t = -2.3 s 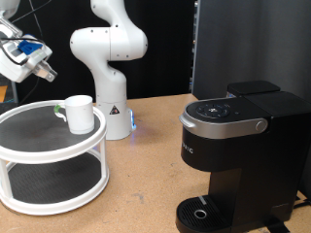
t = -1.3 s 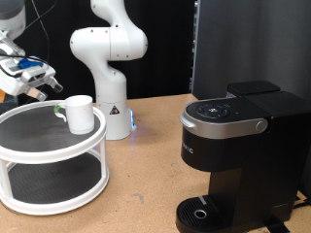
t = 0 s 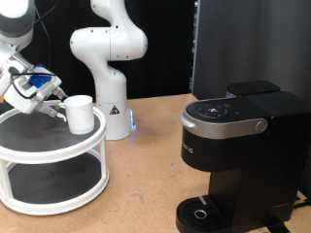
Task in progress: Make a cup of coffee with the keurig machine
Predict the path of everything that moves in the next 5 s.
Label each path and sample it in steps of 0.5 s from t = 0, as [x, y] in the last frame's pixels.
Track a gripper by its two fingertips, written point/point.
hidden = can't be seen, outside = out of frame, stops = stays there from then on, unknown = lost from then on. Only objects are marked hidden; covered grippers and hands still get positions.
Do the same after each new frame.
white mug with green-taped handle: [78, 115] [78, 114] [77, 113] [75, 100] [78, 93] [98, 101] [127, 114] [142, 120] [140, 128] [144, 150] [146, 160]
robot gripper: [55, 114]/[66, 100] [58, 111]/[64, 103] [60, 109]/[62, 105] [57, 96]/[60, 92] [60, 89]/[62, 85] [79, 97]/[82, 92] [108, 108]/[111, 104] [122, 114]/[125, 110] [121, 121]/[123, 117] [126, 143]/[129, 138] [129, 153]/[132, 149]

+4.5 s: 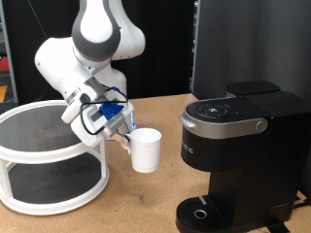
white mug with green-taped handle: [144, 150] [146, 160] [157, 168] [167, 175] [177, 183] [186, 188] [193, 192] [195, 197] [195, 199] stops
robot gripper: [126, 143]/[129, 138] [129, 153]/[132, 149] [139, 160]/[142, 156] [149, 167]/[152, 163] [159, 174]/[162, 170] [168, 179]/[171, 175] [175, 183]/[178, 179] [175, 189]/[180, 181] [172, 193]/[181, 178] [162, 186]/[174, 166] [155, 175]/[166, 154]

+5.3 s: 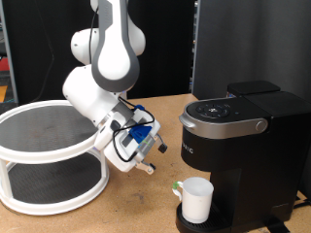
robot gripper: [153, 170]/[164, 150] [150, 152]/[162, 130] [154, 134]/[165, 112] [162, 105]/[171, 84] [163, 79]/[171, 59] [170, 85]/[172, 69] [175, 97]/[166, 82] [183, 84]/[165, 71] [195, 71]/[175, 60] [210, 60]/[190, 50] [228, 49]/[208, 40]

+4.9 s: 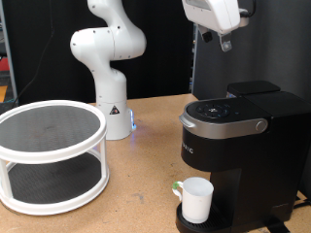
robot gripper: [227, 49]/[208, 40] [231, 49]/[208, 41] [250, 44]/[225, 35] [248, 53]/[222, 43] [237, 74]/[216, 64] [225, 90]/[213, 83] [217, 99]/[211, 96] [212, 108]/[208, 106] [212, 109]/[208, 107] [211, 111]/[208, 108] [211, 112]/[208, 109]

